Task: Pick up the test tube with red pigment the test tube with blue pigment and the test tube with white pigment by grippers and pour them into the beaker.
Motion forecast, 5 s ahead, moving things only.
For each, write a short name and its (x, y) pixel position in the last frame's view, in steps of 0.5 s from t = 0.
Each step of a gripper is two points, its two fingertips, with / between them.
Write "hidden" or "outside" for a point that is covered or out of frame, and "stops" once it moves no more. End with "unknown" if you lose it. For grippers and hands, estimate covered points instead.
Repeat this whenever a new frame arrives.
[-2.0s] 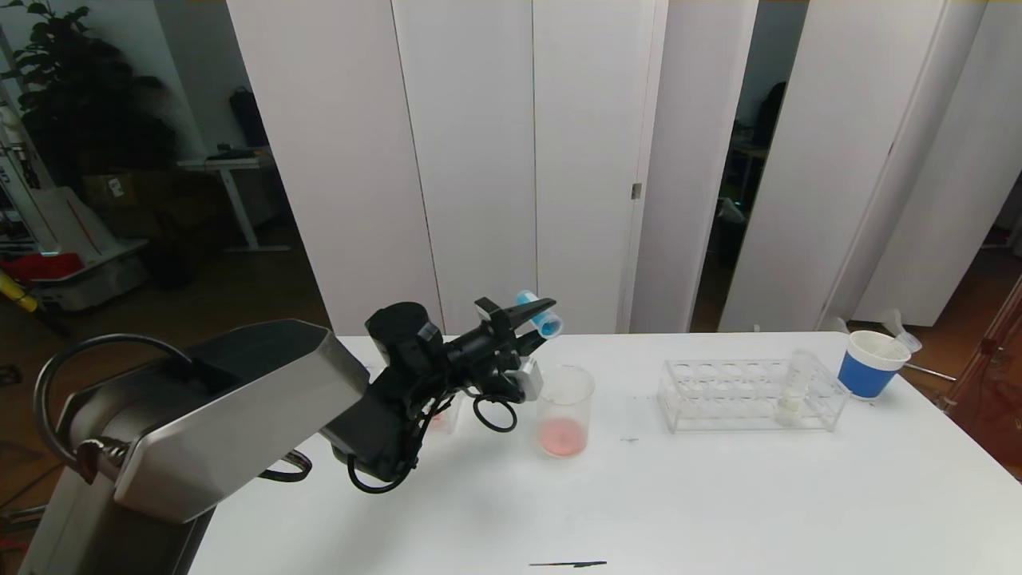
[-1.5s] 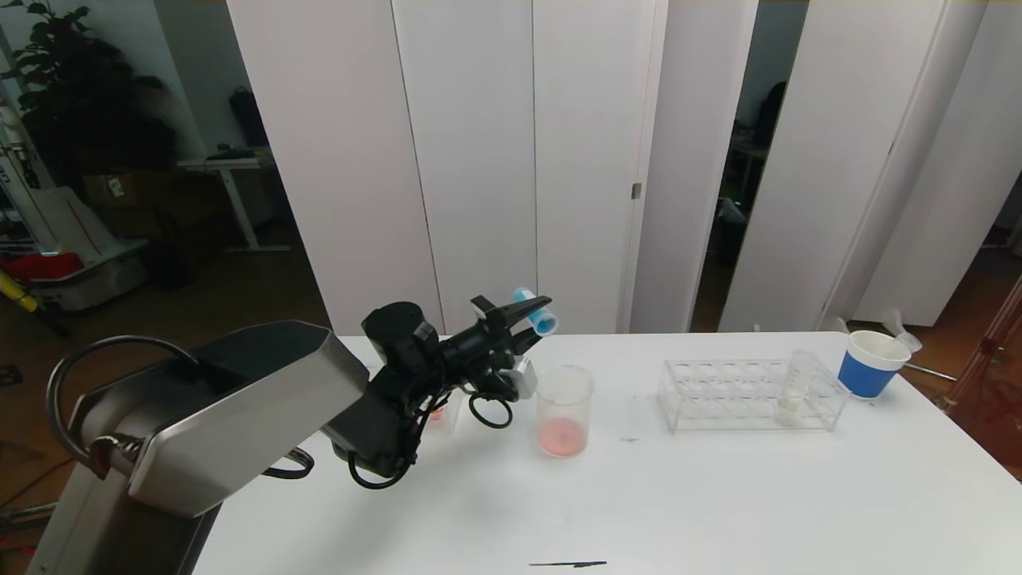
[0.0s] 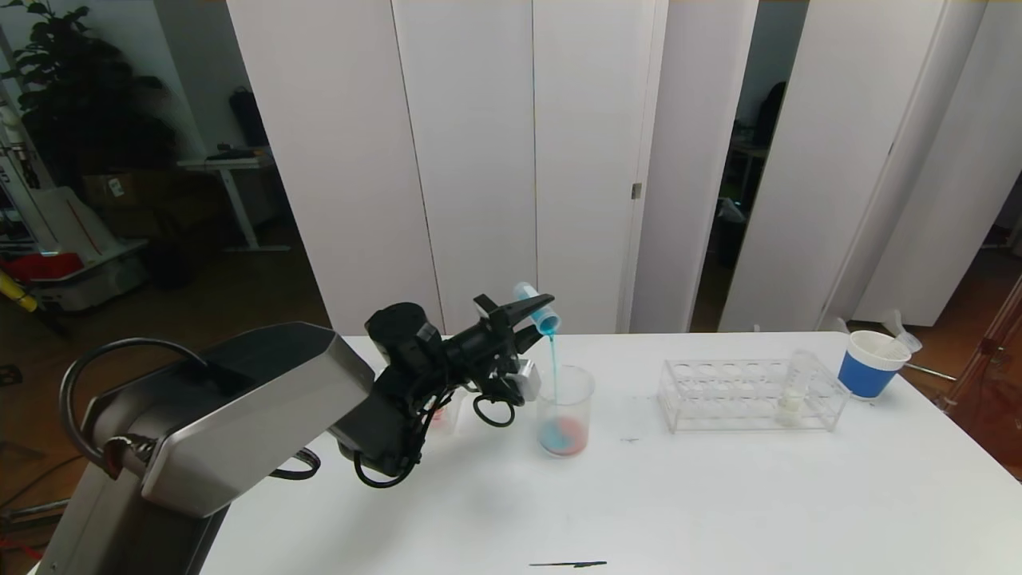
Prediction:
test tube with blue pigment: (537, 308) (537, 307) (537, 307) (535, 304) (533, 302) (531, 299) (525, 283) (461, 253) (372, 267) (287, 283) hidden
black robot gripper: (554, 297)/(545, 331) (555, 296)/(545, 330) (556, 295)/(545, 329) (554, 294)/(543, 327) (552, 292)/(541, 326) (550, 289)/(539, 323) (541, 267)/(535, 303) (458, 237)/(483, 247) (368, 252)/(394, 259) (281, 269)/(305, 275) (233, 280)/(256, 283)

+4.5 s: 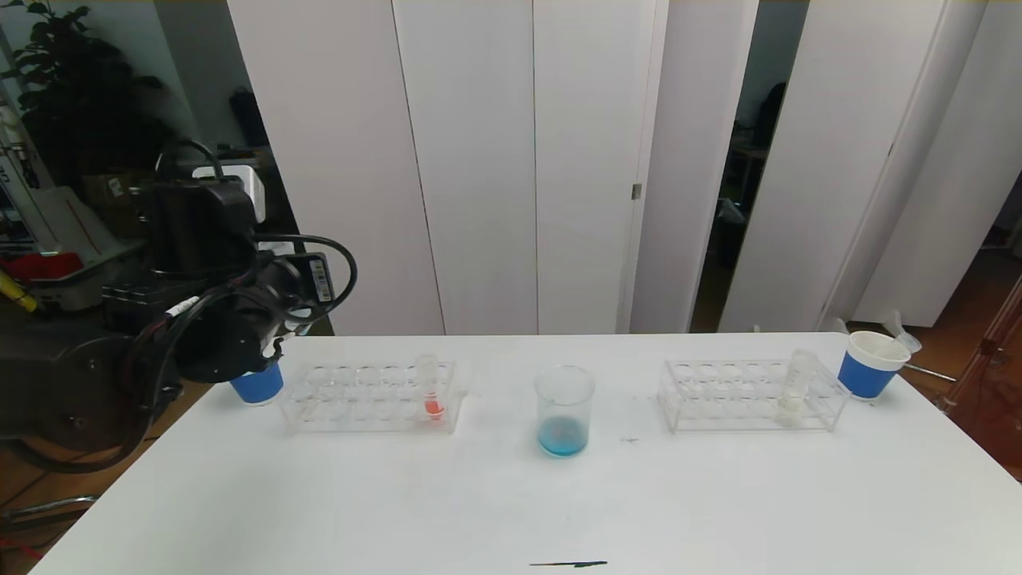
test tube with blue pigment: (287, 283) hidden hidden hidden hidden hidden (252, 367) stops
black robot gripper: (284, 268)/(308, 275) (236, 279)/(259, 283) (240, 311)/(262, 315) (244, 342)/(267, 346) (246, 351)/(271, 355) (226, 336)/(271, 338) (207, 321)/(271, 322) (156, 354)/(222, 348) (100, 394)/(164, 381) outside outside

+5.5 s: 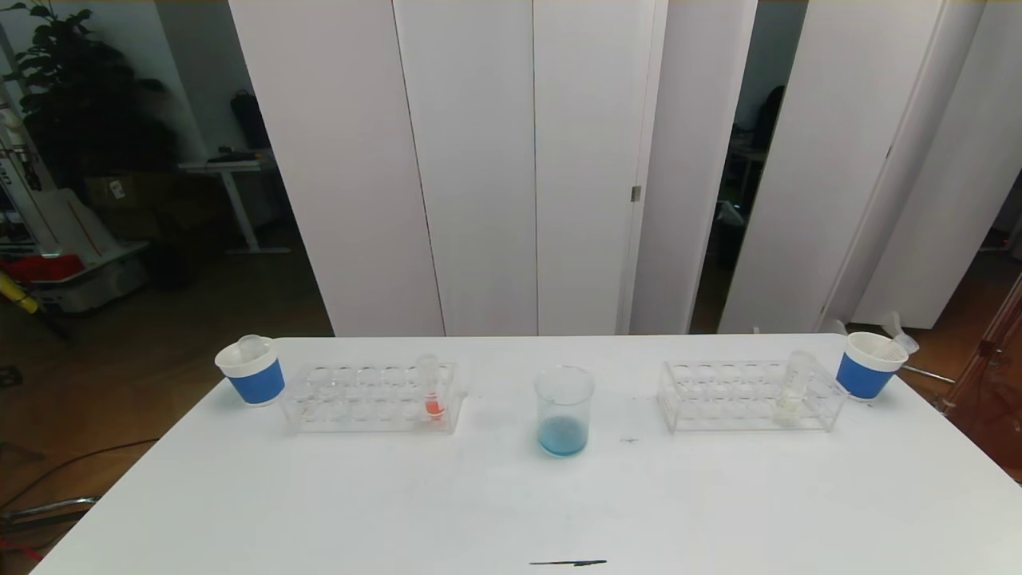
black robot gripper: outside outside outside outside outside outside (164, 193)/(193, 195) (262, 273)/(327, 273) (315, 348)/(399, 355) (346, 388)/(432, 390) (368, 392)/(449, 391)

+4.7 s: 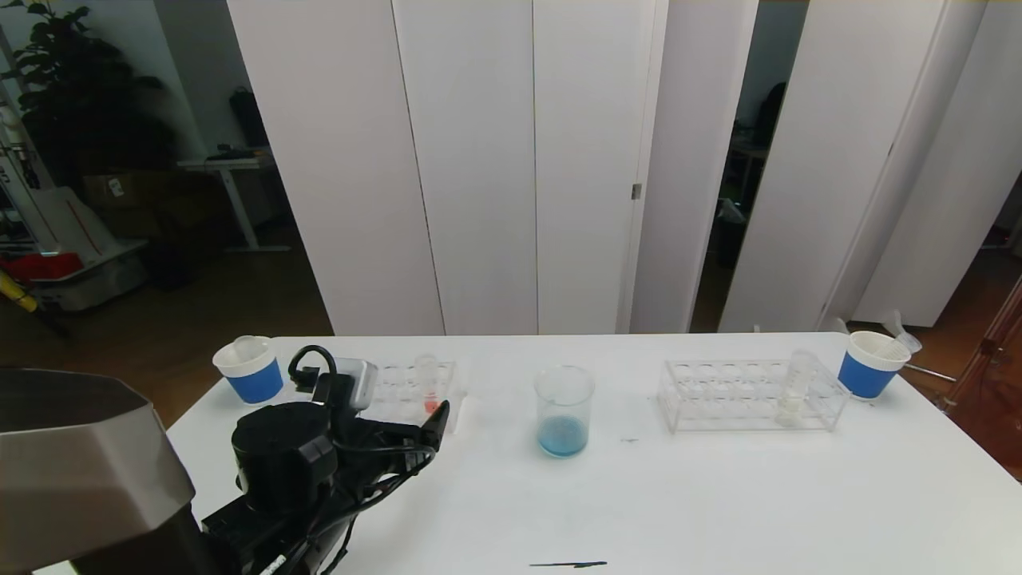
test tube with red pigment: (431, 388) (431, 388) (431, 388) (431, 388) (428, 388) (428, 388) (426, 383) (420, 364) (415, 333) (425, 280) (449, 253)
black robot gripper: (359, 401)/(447, 401) (375, 385)/(451, 383) (390, 370)/(453, 367) (405, 367)/(442, 364) (414, 367)/(441, 366) (414, 367)/(441, 366) (412, 361)/(440, 360) (404, 342)/(433, 340) (402, 311)/(431, 308) (417, 254)/(446, 258) (442, 225)/(473, 236)

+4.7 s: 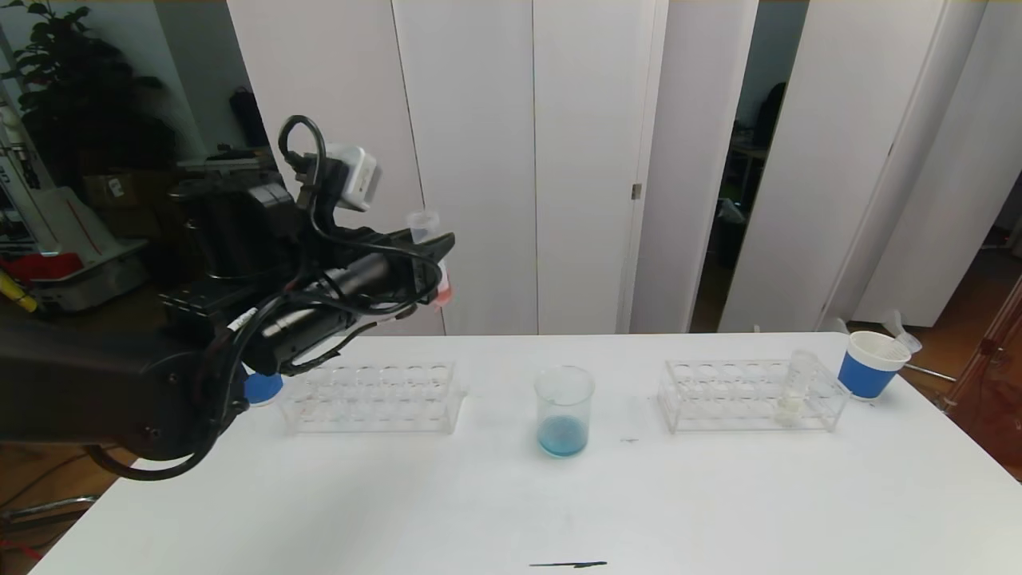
test tube with red pigment: (431, 259) (461, 253) (529, 284) (537, 288) (545, 292) (541, 297) (536, 302) (532, 306) (532, 303) stops
black robot gripper: (425, 230)/(453, 238) (454, 226)/(485, 238) (527, 260)/(554, 283) (541, 266)/(560, 289) (555, 271)/(566, 296) (554, 278)/(559, 306) (549, 286)/(549, 317) stops

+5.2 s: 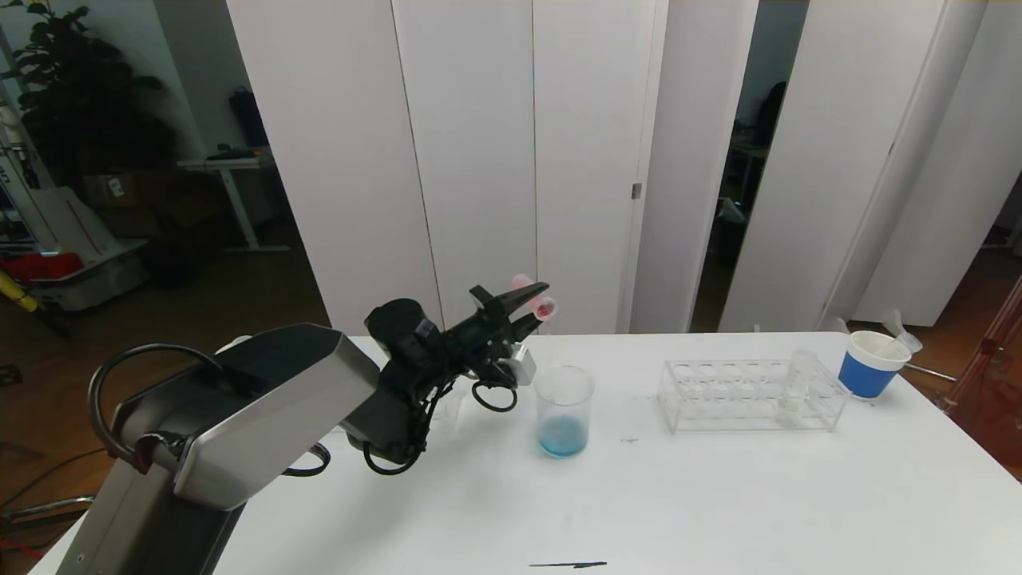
test tube with red pigment: (533, 297) (534, 295) (535, 287) (535, 278) (535, 274) (535, 271) (535, 268) (534, 268) (524, 259) (494, 264) (463, 246)
black robot gripper: (549, 284)/(543, 318) (550, 282)/(543, 316) (552, 273)/(545, 307) (551, 264)/(545, 299) (551, 261)/(545, 296) (551, 258)/(545, 293) (551, 256)/(545, 291) (550, 255)/(544, 290) (538, 244)/(535, 281) (501, 241)/(519, 265) (452, 222)/(482, 228)

